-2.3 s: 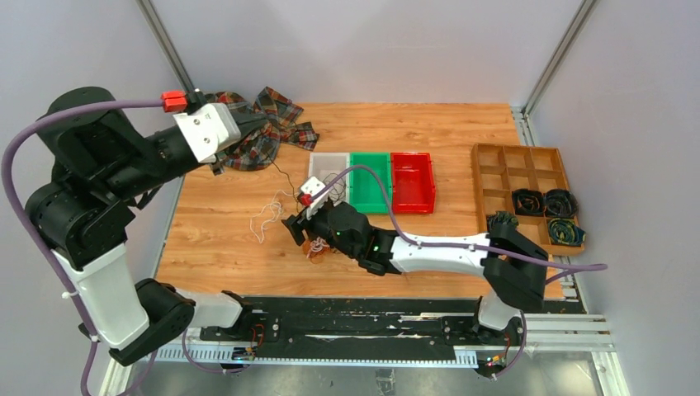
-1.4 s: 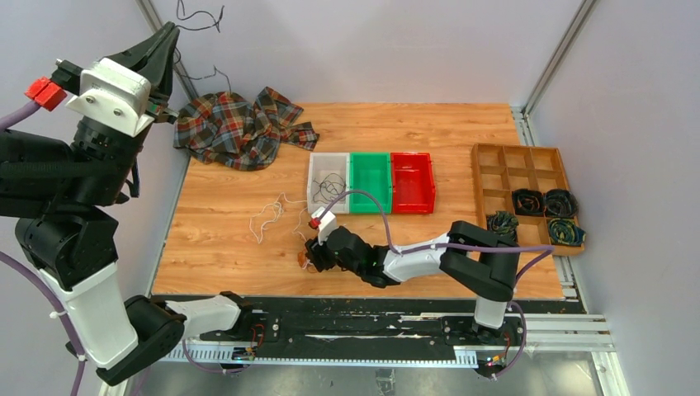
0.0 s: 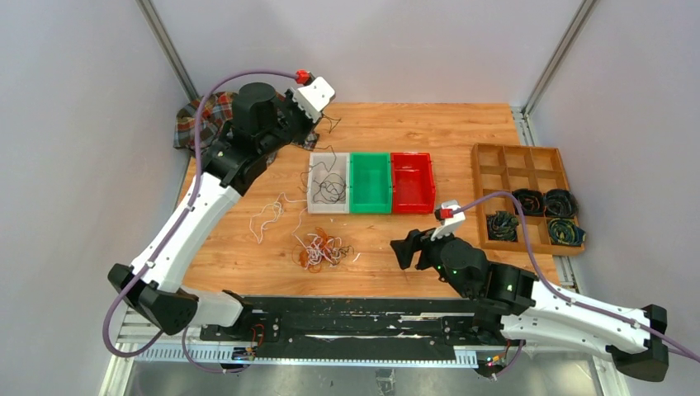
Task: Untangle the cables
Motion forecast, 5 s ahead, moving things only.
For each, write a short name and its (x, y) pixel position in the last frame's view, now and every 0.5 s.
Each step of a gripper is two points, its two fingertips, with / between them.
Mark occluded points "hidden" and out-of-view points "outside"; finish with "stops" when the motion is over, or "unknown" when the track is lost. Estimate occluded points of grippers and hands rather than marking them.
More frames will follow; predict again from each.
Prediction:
thin black cable: (323, 160) (328, 174) (329, 183) stops
thin black cable: (330, 252) (330, 252) (330, 252) (330, 252) (330, 252) (330, 252) (330, 252) (330, 252) (332, 250) (341, 238) (337, 238)
orange cable: (316, 249) (316, 249) (316, 249) (316, 249) (316, 249) (316, 249) (316, 249) (316, 249) (319, 249) (341, 245) (339, 248)
robot's left gripper: (320, 111)/(320, 111) (329, 116)/(329, 116) (328, 148)/(328, 148) (328, 166)/(328, 166) (332, 171)/(333, 171) (331, 153)/(343, 172) (323, 151)/(337, 180) (300, 183)/(314, 212) (298, 183)/(312, 213) (304, 191)/(315, 222) (316, 208)/(321, 236)
robot's right gripper: (392, 240)/(416, 233) (393, 244)/(418, 237) (395, 243)/(419, 236) (400, 249)/(424, 242) (405, 251)/(429, 244) (407, 250)/(432, 243) (390, 249)/(416, 239) (344, 253)/(360, 242) (347, 247)/(347, 246) (338, 222)/(339, 221) (326, 215)/(326, 215)

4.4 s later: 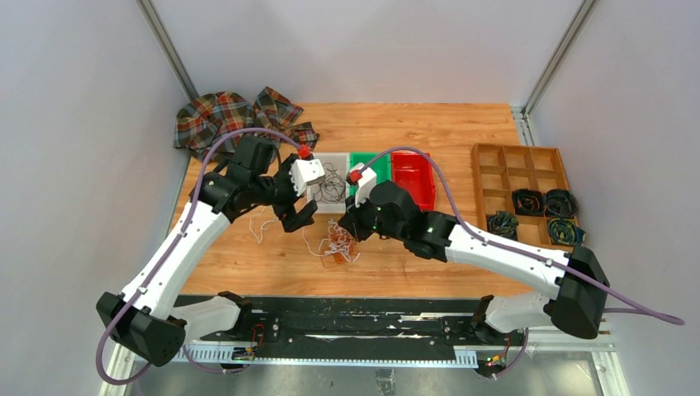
thin black cable: (341, 238) (338, 238) (329, 238) (331, 237) (326, 234) (321, 232) (323, 232) (319, 231) stops
orange cable: (341, 245) (340, 247) (330, 251) (333, 245) (328, 242) (322, 240) (324, 241) (320, 240) (315, 237) (323, 246) (317, 245)
robot's left gripper: (302, 190)/(314, 221) (316, 206)/(321, 235) (318, 213)/(327, 236) (323, 210)/(331, 226) (331, 210)/(331, 210) (326, 204)/(326, 204) stops
robot's right gripper: (339, 222)/(339, 222) (327, 216)/(327, 216) (318, 202)/(319, 202) (313, 196)/(313, 196) (314, 206)/(322, 194) (341, 226)/(355, 211) (332, 228)/(346, 213) (337, 233)/(350, 216) (325, 226)/(331, 218) (327, 228)/(333, 220) (317, 238)/(322, 230)

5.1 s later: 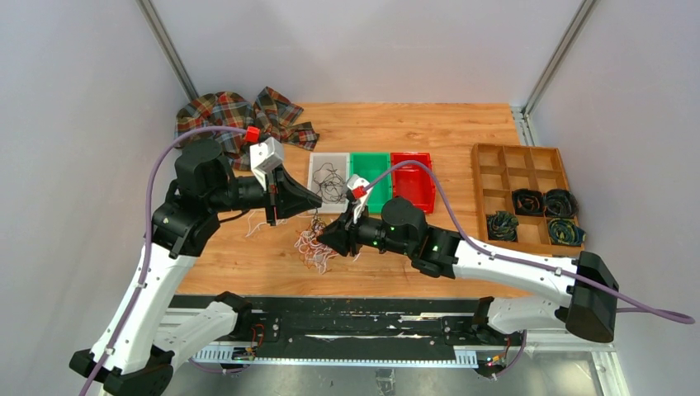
thin black cable: (315, 231) (323, 228) (331, 237) (325, 239) (319, 240) (315, 236) (314, 230) (315, 229) (318, 221) (315, 201) (282, 112)
white cable: (301, 237) (307, 232) (316, 241) (312, 245) (307, 247) (304, 244) (303, 237) (303, 238) (303, 240) (311, 237) (313, 240)
orange cable: (316, 245) (323, 236) (337, 248) (329, 252) (320, 252) (316, 250) (316, 240) (317, 244) (321, 261) (347, 264) (353, 258)
robot's left gripper: (321, 202)/(321, 202) (316, 201)/(317, 206) (313, 205)/(321, 228) (317, 218)/(319, 235) (311, 225)/(311, 227) (311, 220)/(311, 221) (310, 203)/(310, 203) (313, 201)/(313, 202) (318, 179)/(318, 180) (299, 146)/(299, 146) (255, 67)/(255, 67)
robot's right gripper: (317, 237)/(321, 231) (327, 221)/(327, 220) (330, 224)/(331, 223) (318, 229)/(319, 228) (318, 230)/(319, 229) (315, 237)/(326, 219) (312, 210)/(335, 193) (314, 202)/(338, 188) (308, 212)/(328, 201) (326, 228)/(341, 220) (332, 239)/(350, 230)

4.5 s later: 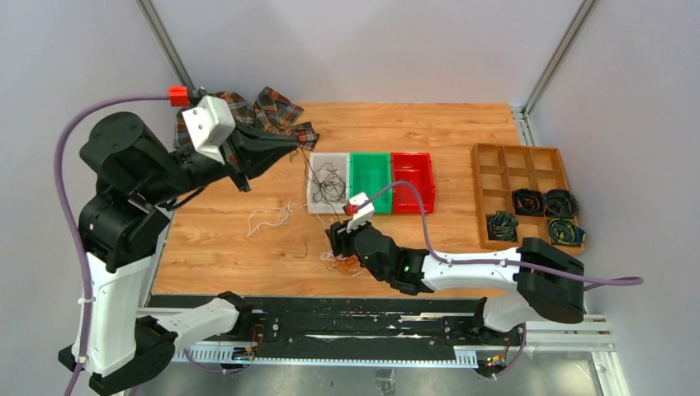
thin black cable: (314, 197) (279, 103) (250, 29) (280, 103) (309, 139) (321, 162) (325, 174) (327, 179) (328, 184) stops
robot's left gripper: (296, 140)/(296, 141) (252, 61)/(253, 62) outside (257, 46)/(257, 46) (304, 87)/(305, 88) (317, 107)/(317, 107) (322, 96)/(323, 96) (327, 111)/(328, 111) (334, 135)/(334, 135) (336, 149)/(336, 149) (334, 161)/(334, 161)
robot's right gripper: (327, 229)/(343, 221) (333, 240)/(351, 231) (342, 254)/(359, 247) (341, 243)/(366, 232) (361, 224)/(389, 217) (374, 224)/(402, 219) (380, 226)/(408, 222) (382, 225)/(409, 221) (383, 220)/(409, 217) (366, 208)/(386, 204) (382, 207)/(399, 205)

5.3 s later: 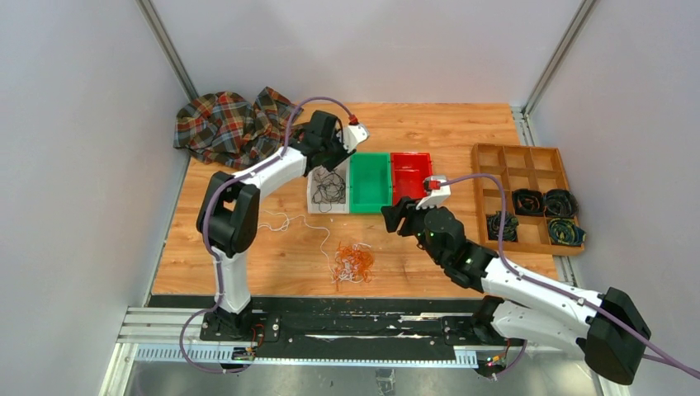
white cable: (317, 247) (317, 247) (317, 247) (317, 247) (317, 247) (317, 247) (317, 247) (317, 247) (317, 246) (321, 229) (328, 230)
robot's left gripper: (334, 153)/(339, 161) (327, 140)/(339, 162) (331, 186)/(338, 204) (334, 167)/(336, 170) (328, 172)/(335, 182) (321, 144)/(335, 170) (271, 174)/(287, 197) (249, 196)/(265, 214) (256, 214)/(257, 215) (276, 164)/(276, 164) (299, 168)/(299, 168)
robot's right gripper: (383, 206)/(400, 205) (389, 207)/(407, 204) (387, 210)/(405, 208) (386, 211)/(402, 209) (385, 212)/(400, 210) (387, 210)/(401, 208) (387, 210)/(402, 208) (386, 211)/(401, 209) (387, 211)/(400, 209) (358, 204)/(380, 197) (320, 188)/(343, 172)

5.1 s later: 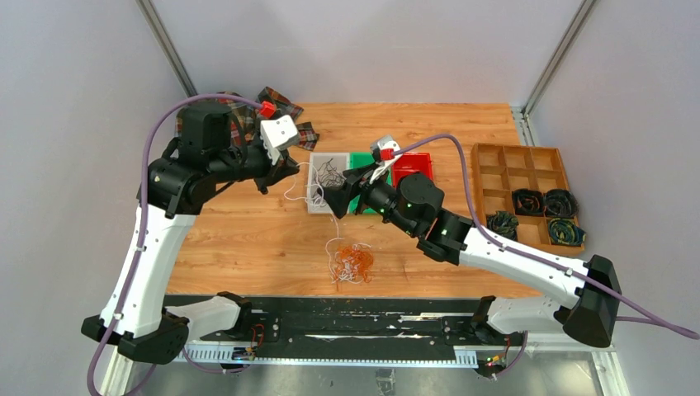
white cable: (329, 231) (330, 229) (325, 208) (305, 166) (272, 150) (258, 139) (281, 169) (313, 213) (349, 254) (341, 248) (327, 247)
orange cable: (353, 263) (353, 263) (354, 261) (359, 256) (318, 258) (300, 261) (312, 260) (330, 257) (343, 254) stops
robot's left gripper: (300, 169)/(300, 169) (311, 168)/(311, 168) (310, 122)/(310, 122) (264, 39)/(264, 39) outside outside (192, 10)/(193, 10) (276, 183)/(276, 183) (289, 212)/(301, 240) (311, 205)/(318, 240) (312, 197)/(322, 224)
robot's right gripper: (318, 190)/(341, 173) (303, 194)/(325, 176) (299, 196)/(317, 182) (313, 221)/(331, 208) (332, 228)/(352, 216) (282, 242)/(300, 218) (295, 222)/(297, 221) (319, 207)/(320, 207) (328, 217)/(329, 216) (321, 207)/(321, 206) (324, 198)/(325, 198)

